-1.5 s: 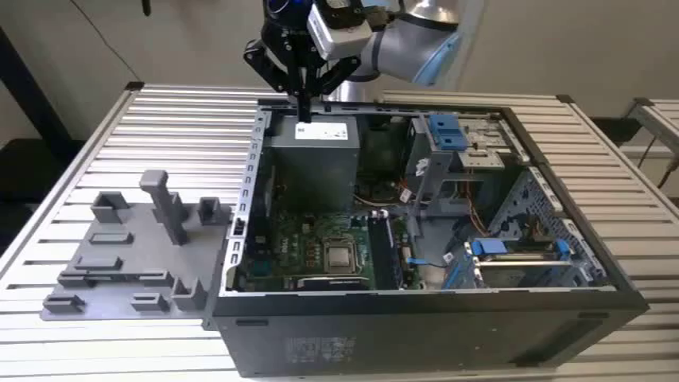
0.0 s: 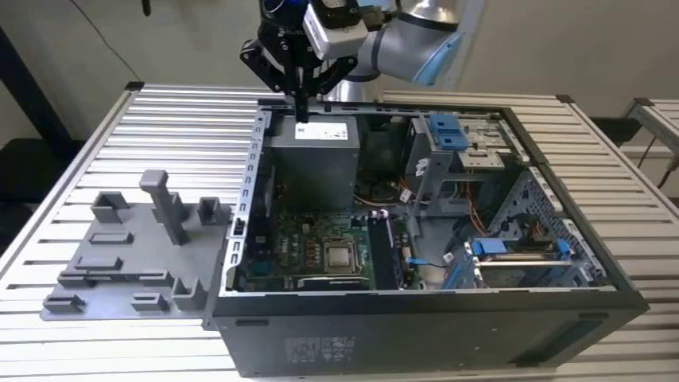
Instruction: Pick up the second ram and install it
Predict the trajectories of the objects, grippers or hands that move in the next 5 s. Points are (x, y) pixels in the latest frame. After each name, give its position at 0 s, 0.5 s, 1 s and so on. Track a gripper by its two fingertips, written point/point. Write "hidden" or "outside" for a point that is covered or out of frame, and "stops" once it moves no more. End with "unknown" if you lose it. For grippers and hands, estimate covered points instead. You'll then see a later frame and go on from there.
gripper: (303, 117)/(302, 117) (297, 117)/(297, 117) (294, 117)/(293, 117) (287, 117)/(287, 117) (282, 117)/(281, 117) (278, 117)/(278, 117) (276, 117)/(275, 117) (273, 117)/(273, 117) (269, 117)/(268, 117) (263, 117)/(263, 117) (256, 117)/(255, 117)

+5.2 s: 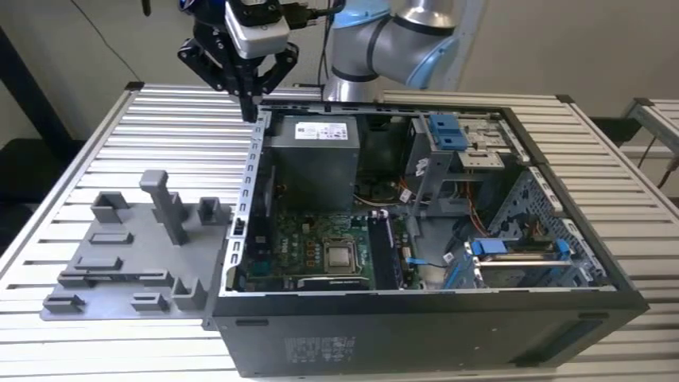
gripper: (253, 117)/(252, 117) (244, 117)/(243, 117) (233, 116)/(233, 116) (225, 116)/(224, 116) (215, 116)/(215, 116) (207, 116)/(206, 116) (199, 116)/(198, 116) (187, 116)/(187, 116) (174, 116)/(173, 116) (160, 116)/(160, 116) (148, 116)/(147, 116)

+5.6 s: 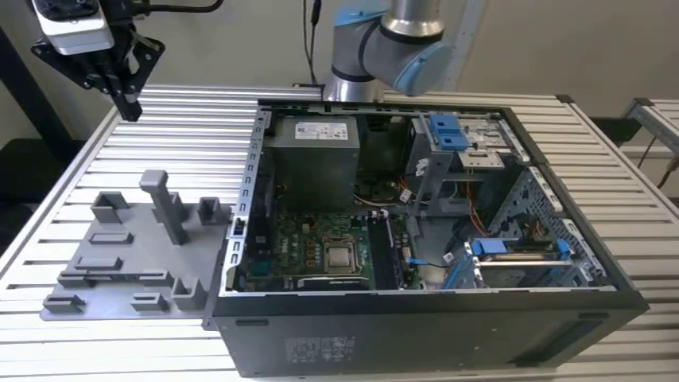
gripper: (135, 116)/(134, 115) (124, 116)/(124, 116) (113, 116)/(113, 116) (103, 116)/(102, 116) (98, 116)/(97, 116) (98, 117)/(97, 117) (96, 121)/(95, 121) (93, 129)/(92, 129) (90, 136)/(90, 136) (87, 145)/(86, 145) (83, 154)/(83, 154)

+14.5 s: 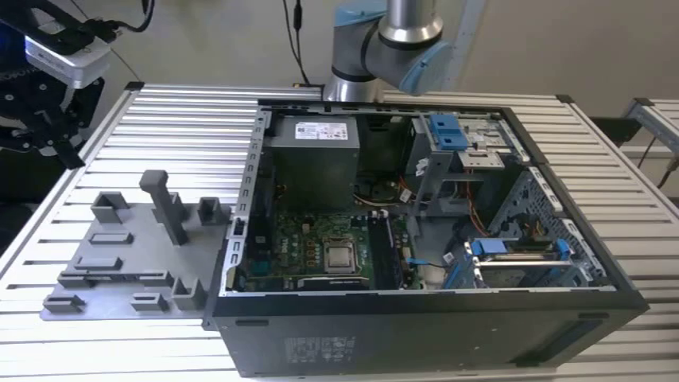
gripper: (74, 163)/(74, 163) (74, 163)/(73, 164) (73, 164)/(72, 164) (72, 164)/(72, 164) (71, 164)/(71, 165) (71, 165)/(70, 165) (71, 165)/(71, 166) (72, 167)/(72, 167) (74, 171)/(73, 171) (75, 174)/(75, 175) (77, 178)/(77, 179)

